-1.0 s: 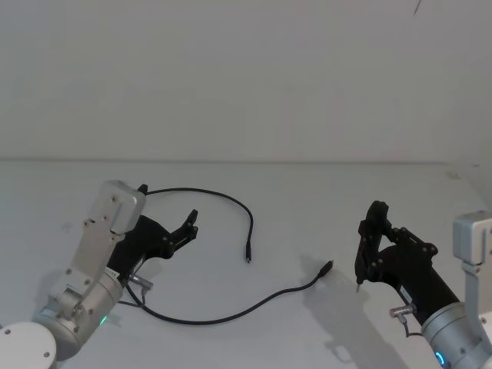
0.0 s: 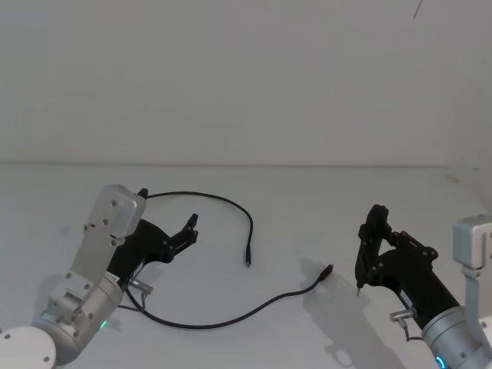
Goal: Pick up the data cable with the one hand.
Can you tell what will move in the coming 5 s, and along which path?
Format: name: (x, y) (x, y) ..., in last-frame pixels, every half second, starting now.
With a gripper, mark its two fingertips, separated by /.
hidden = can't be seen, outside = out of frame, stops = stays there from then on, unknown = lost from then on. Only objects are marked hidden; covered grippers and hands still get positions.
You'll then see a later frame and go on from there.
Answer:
black test pen: (369, 245) (369, 245) (369, 245) (369, 245) (369, 245) (369, 245) (369, 245) (369, 245) (369, 243) (369, 241) (371, 234)
robot's left gripper: (146, 187)/(195, 213) (153, 189)/(201, 217) (182, 201)/(225, 235) (220, 226)/(256, 266) (250, 256)/(282, 297) (261, 268)/(293, 305) (265, 276)/(297, 310) (269, 278)/(300, 312) (270, 279)/(302, 314) (275, 286)/(303, 318) (282, 295)/(297, 311)

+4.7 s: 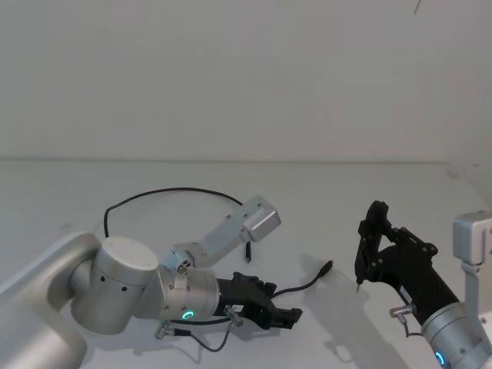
black data cable: (197, 262) (198, 262) (199, 263) (200, 263) (200, 259) (201, 256) stops
black test pen: (369, 241) (372, 230) (374, 218) (377, 207) (382, 196) (388, 185) (391, 178) (386, 188) (383, 190) (380, 192) (377, 192)
robot's left gripper: (278, 290)/(302, 315) (284, 298)/(293, 308) (287, 301)/(289, 304) (289, 292)/(291, 295) (285, 278)/(286, 282) (282, 274)/(283, 277) stops
robot's right gripper: (365, 229)/(379, 226) (365, 229)/(379, 226) (365, 228)/(380, 224) (374, 188)/(389, 186) (382, 152)/(396, 151) (388, 151)/(402, 149) (388, 160)/(401, 158) (383, 169)/(396, 167) (380, 172)/(392, 170) (377, 173)/(389, 171) (374, 174)/(386, 171)

